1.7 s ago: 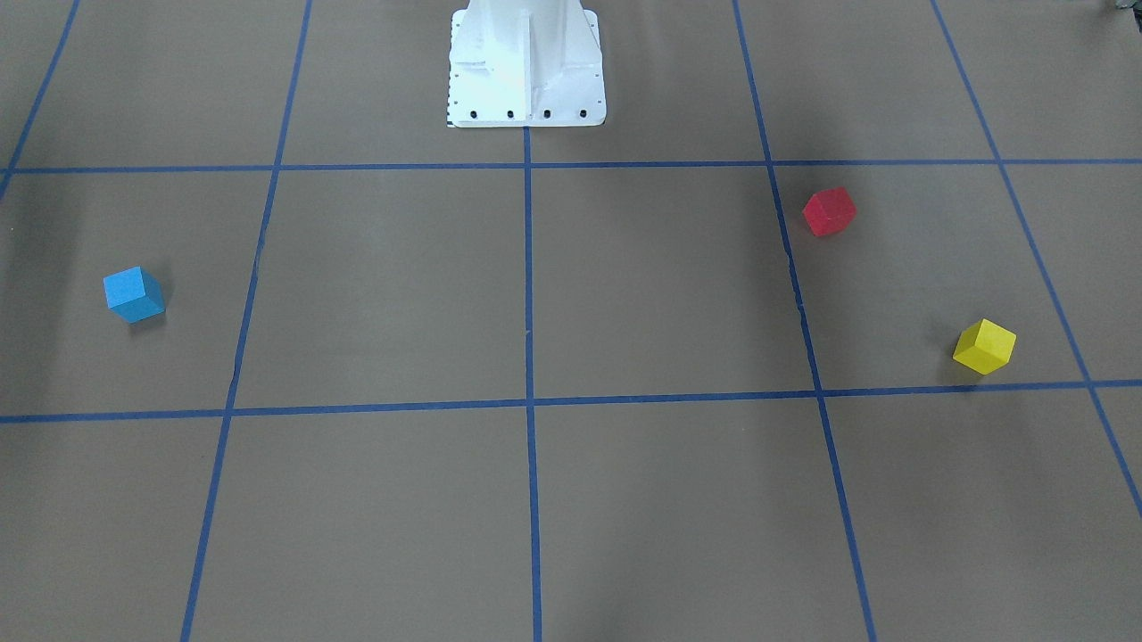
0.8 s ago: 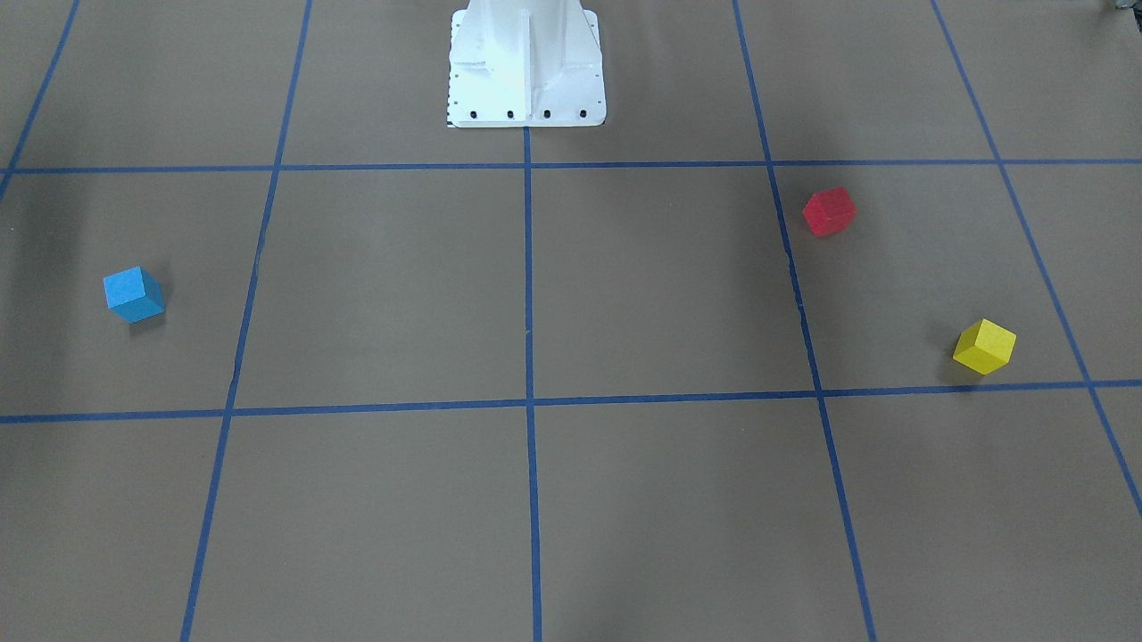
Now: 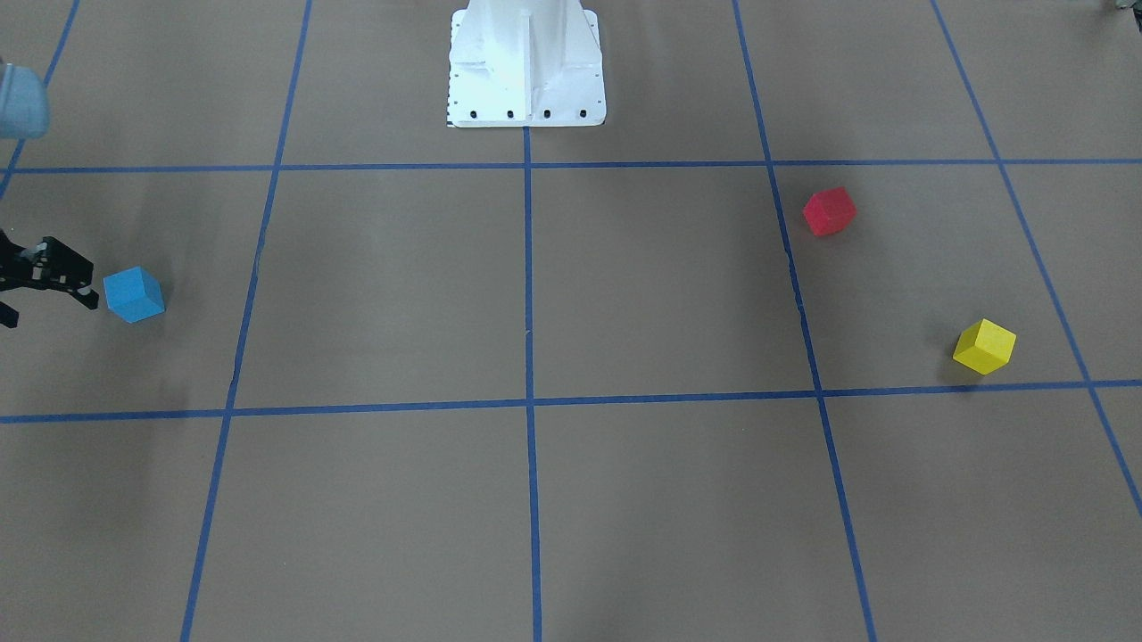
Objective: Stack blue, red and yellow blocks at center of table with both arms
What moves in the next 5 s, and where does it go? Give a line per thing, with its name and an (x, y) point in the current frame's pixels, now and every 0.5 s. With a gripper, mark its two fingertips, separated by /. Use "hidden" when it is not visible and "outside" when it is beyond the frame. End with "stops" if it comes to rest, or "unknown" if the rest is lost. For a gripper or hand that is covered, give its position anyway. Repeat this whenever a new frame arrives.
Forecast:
blue block: (134, 294) (134, 294) (135, 295) (157, 307) (203, 321) (388, 343) (447, 329) (505, 315) (530, 309) stops
robot's left gripper: outside outside outside outside outside outside outside outside outside outside/(1104, 255) (1024, 253)/(957, 253)
robot's right gripper: (83, 309)/(6, 326) (142, 303)/(73, 322) (155, 294)/(91, 312) (159, 300)/(122, 310) (243, 336)/(204, 346) (409, 352)/(370, 357) (538, 331)/(501, 332) (555, 318)/(519, 318) (561, 323)/(495, 323) (454, 372)/(375, 376) (184, 413)/(88, 432)

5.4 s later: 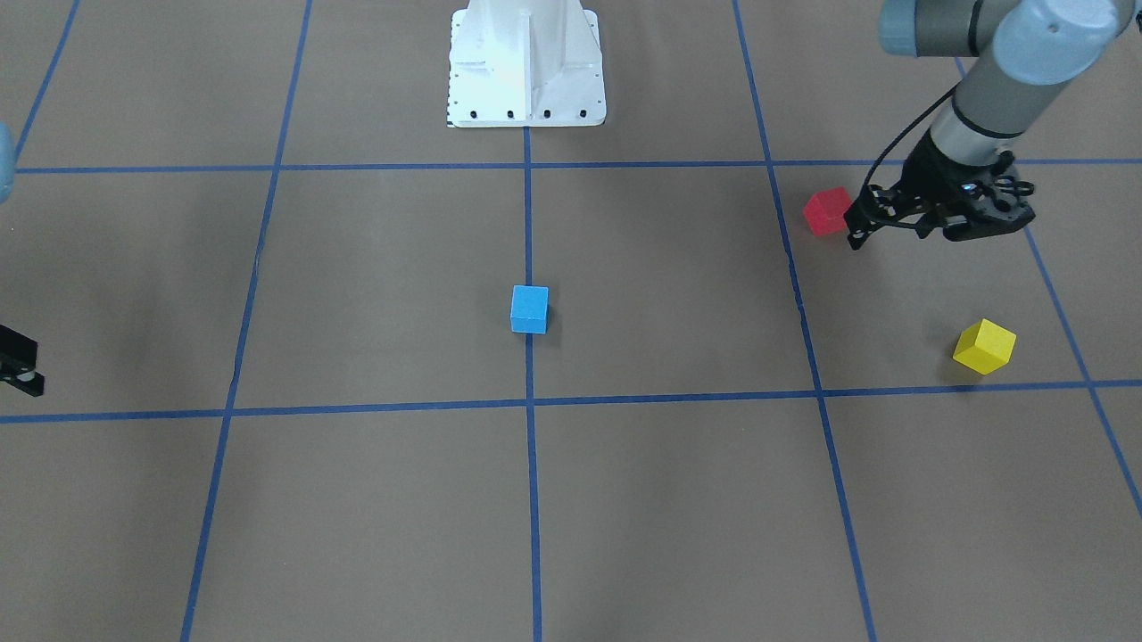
red block: (828, 212) (828, 212) (828, 212) (827, 212) (826, 212) (771, 223) (678, 242) (623, 253) hidden hidden hidden
robot's left gripper: (915, 237)/(854, 246) (875, 219)/(819, 226) (856, 207)/(802, 214) (855, 215)/(804, 222) (839, 226)/(807, 229) (794, 223)/(762, 225) (701, 236)/(665, 238) (603, 282)/(564, 283) (564, 301)/(525, 299) (552, 303)/(513, 299) (550, 303)/(512, 299)
robot's right gripper: (18, 397)/outside outside outside outside outside outside outside outside stops

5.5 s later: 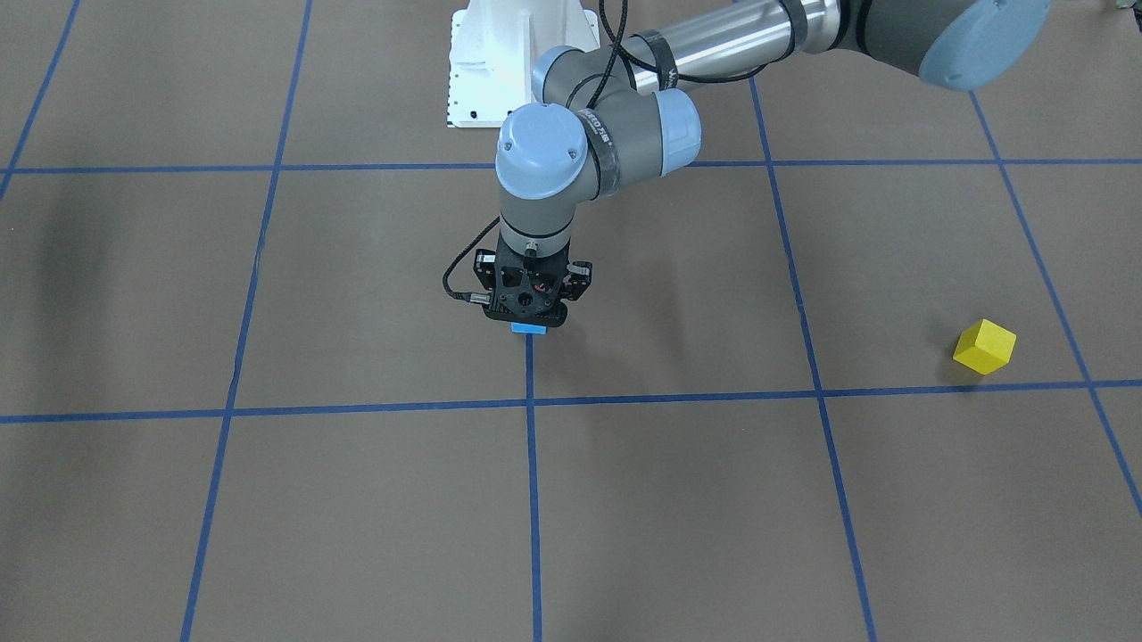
robot's left gripper: (548, 307)/(510, 302) (547, 309)/(509, 304) (545, 310)/(507, 305) (544, 313)/(506, 308) (546, 317)/(504, 311) (559, 311)/(495, 302) (643, 291)/(574, 281) (881, 305)/(811, 281) (1063, 326)/(996, 292) (1054, 358)/(992, 331) (998, 360)/(942, 336)

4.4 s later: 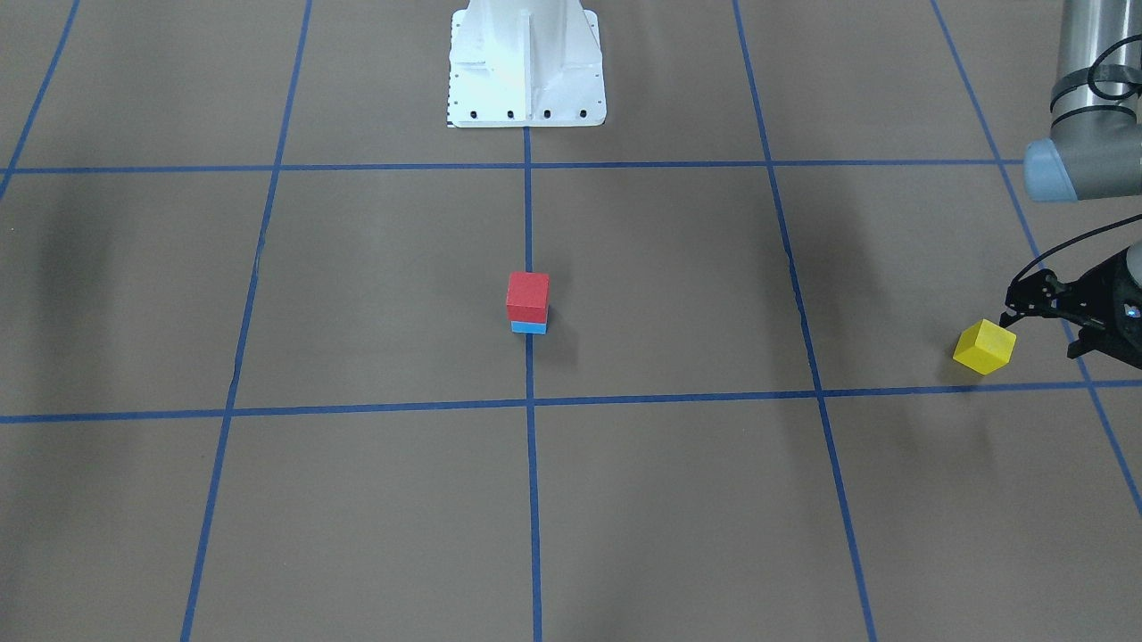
yellow block: (983, 346) (971, 345) (960, 344) (948, 342) (825, 320) (654, 291) (545, 275) (532, 276) (526, 277) stops
robot's left gripper: (1065, 354)/(1002, 325) (1004, 360)/(946, 335) (975, 358)/(939, 343) (950, 355)/(914, 341) (808, 322)/(769, 318) (616, 288)/(575, 290) (557, 285)/(516, 284) (553, 287)/(514, 283) (545, 290)/(505, 286) (546, 294)/(501, 289) (552, 292)/(496, 285)

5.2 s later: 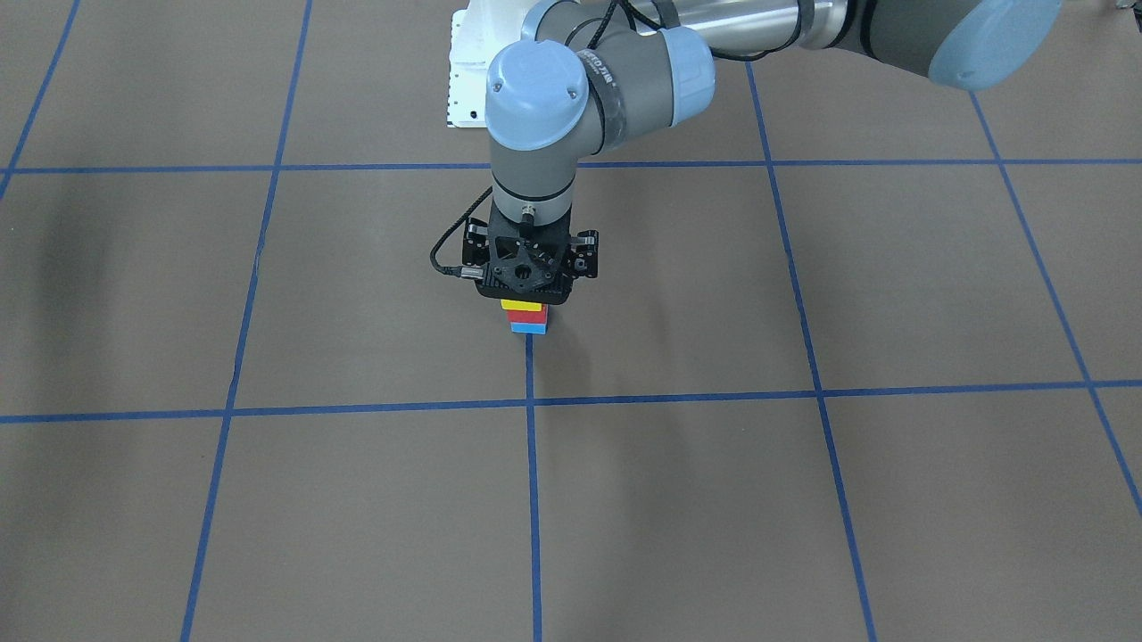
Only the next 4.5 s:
robot's left gripper: (566, 288)/(495, 279) (705, 266)/(630, 252) (961, 265)/(882, 239) outside/(1118, 217) outside outside stops

